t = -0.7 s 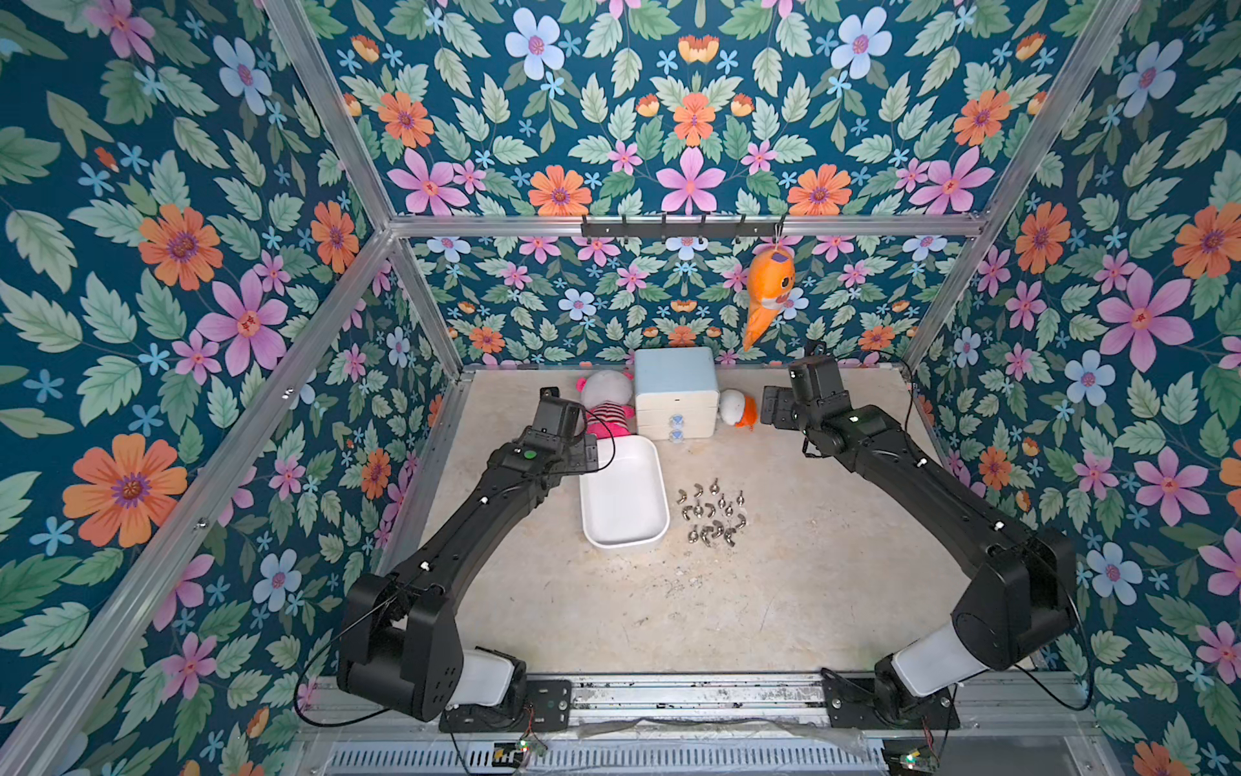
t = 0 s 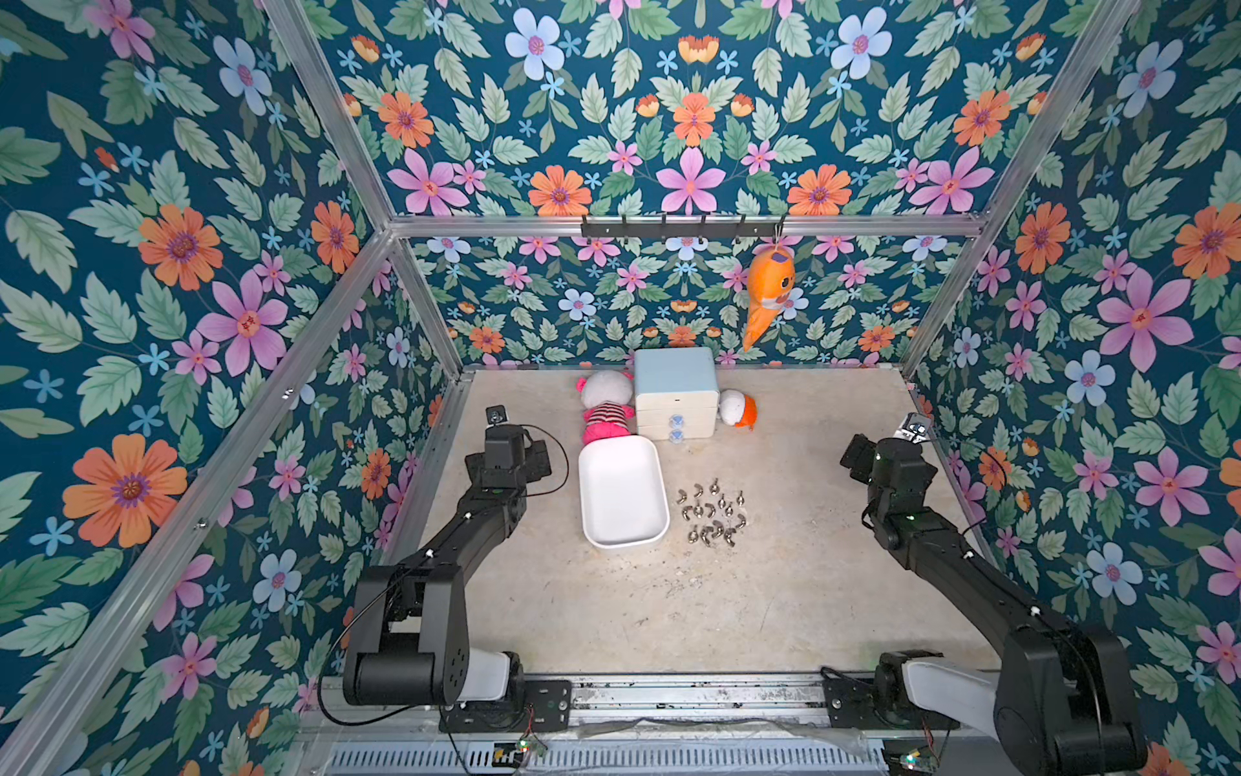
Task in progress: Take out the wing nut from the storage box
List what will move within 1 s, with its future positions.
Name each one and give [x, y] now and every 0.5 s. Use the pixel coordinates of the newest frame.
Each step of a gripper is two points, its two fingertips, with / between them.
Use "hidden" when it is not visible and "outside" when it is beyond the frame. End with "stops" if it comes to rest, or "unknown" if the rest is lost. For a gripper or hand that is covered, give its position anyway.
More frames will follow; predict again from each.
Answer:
right gripper: [853, 442]/[925, 464] [857, 460]/[927, 487] [857, 465]/[923, 496]

